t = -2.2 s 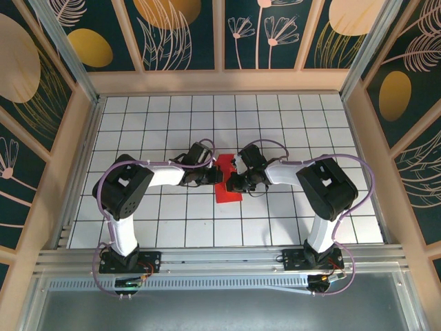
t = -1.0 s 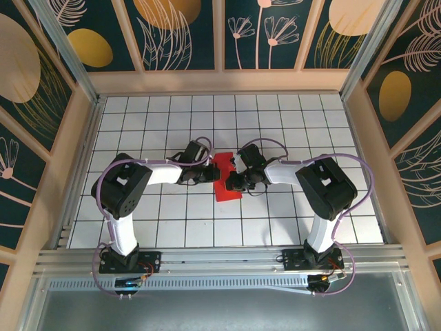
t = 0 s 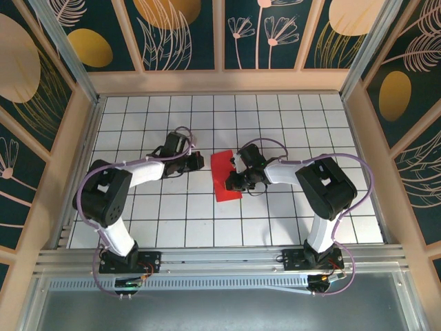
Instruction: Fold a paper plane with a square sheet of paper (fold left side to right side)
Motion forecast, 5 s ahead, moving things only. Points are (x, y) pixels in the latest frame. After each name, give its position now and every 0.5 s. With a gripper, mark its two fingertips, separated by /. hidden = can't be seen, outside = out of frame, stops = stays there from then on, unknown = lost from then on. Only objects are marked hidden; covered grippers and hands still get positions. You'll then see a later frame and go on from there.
robot's left gripper: (203, 163)/(203, 163) (221, 176)/(221, 176) (220, 174)/(220, 174) (215, 168)/(215, 168) (216, 164)/(217, 164) (216, 157)/(217, 157) (206, 148)/(207, 147) (215, 163)/(215, 163) (219, 157)/(220, 157) (217, 157)/(217, 157) (209, 148)/(210, 148)

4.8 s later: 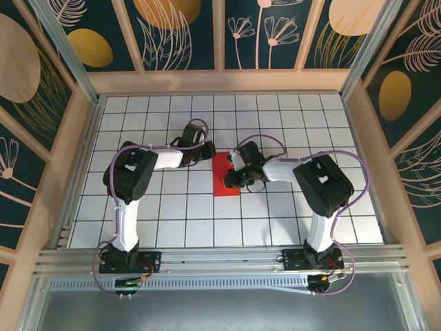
robot's left gripper: (212, 151)/(213, 151) (206, 148)/(206, 147) (209, 164)/(209, 164) (216, 169)/(217, 169) (217, 173)/(217, 173) stops
robot's right gripper: (226, 186)/(226, 186) (226, 186)/(226, 186) (226, 186)/(226, 186) (226, 186)/(226, 186) (226, 186)/(226, 186) (238, 172)/(245, 173) (237, 189)/(243, 191) (234, 190)/(240, 193) (235, 190)/(241, 192) (232, 189)/(238, 191) (230, 182)/(236, 185)

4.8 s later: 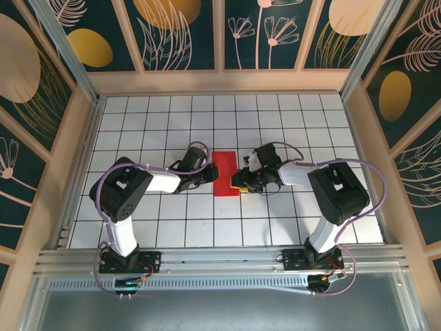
robot's left gripper: (216, 173)/(216, 173) (216, 173)/(216, 173) (215, 173)/(217, 173) (203, 161)/(210, 161) (223, 182)/(235, 189) (228, 184)/(243, 194) (227, 184)/(235, 189) (232, 184)/(232, 184) stops
robot's right gripper: (231, 186)/(236, 188) (231, 175)/(236, 177) (234, 173)/(235, 173) (235, 173)/(235, 173) (235, 173)/(235, 173) (234, 173)/(234, 173) (233, 174)/(233, 174) (233, 171)/(235, 172) (254, 158)/(255, 159) (240, 187)/(240, 188) (235, 196)/(235, 196)

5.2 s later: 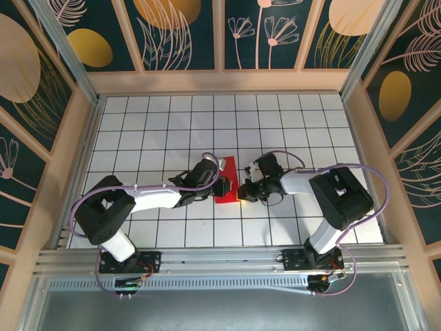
robot's left gripper: (229, 184)/(229, 184) (226, 185)/(226, 185) (222, 183)/(222, 183) (217, 184)/(217, 184) stops
robot's right gripper: (237, 198)/(237, 198) (237, 198)/(237, 198) (237, 198)/(237, 198) (237, 198)/(237, 198) (237, 198)/(237, 198) (237, 198)/(237, 198) (237, 198)/(237, 198) (237, 198)/(237, 198) (235, 188)/(235, 188) (227, 178)/(227, 178) (228, 181)/(228, 181)

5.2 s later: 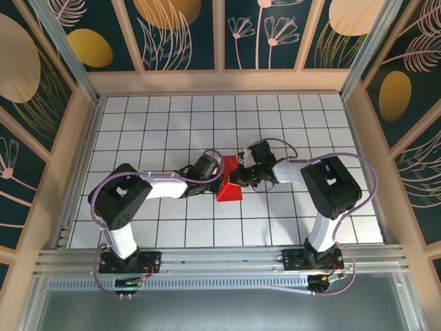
robot's left gripper: (219, 181)/(219, 181) (219, 181)/(219, 181) (220, 181)/(220, 181) (220, 181)/(220, 181) (219, 181)/(221, 181) (216, 173)/(218, 173) (223, 192)/(223, 192) (222, 193)/(222, 193) stops

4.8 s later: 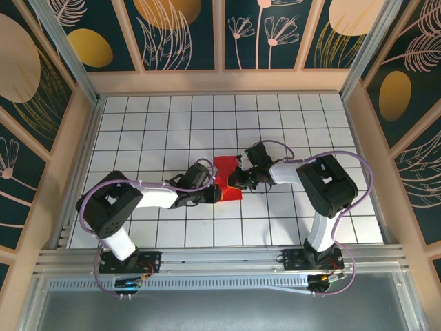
robot's left gripper: (220, 195)/(220, 195) (222, 195)/(222, 195) (222, 194)/(222, 194) (222, 194)/(222, 194) (222, 194)/(222, 194) (222, 194)/(222, 194) (222, 194)/(222, 194) (222, 194)/(222, 194) (220, 194)/(220, 194) (228, 188)/(228, 188) (228, 191)/(228, 191)
robot's right gripper: (228, 185)/(228, 185) (227, 181)/(227, 181) (225, 186)/(225, 186) (227, 188)/(228, 188) (230, 186)/(230, 186) (238, 177)/(238, 177) (247, 169)/(247, 169) (231, 180)/(231, 180) stops

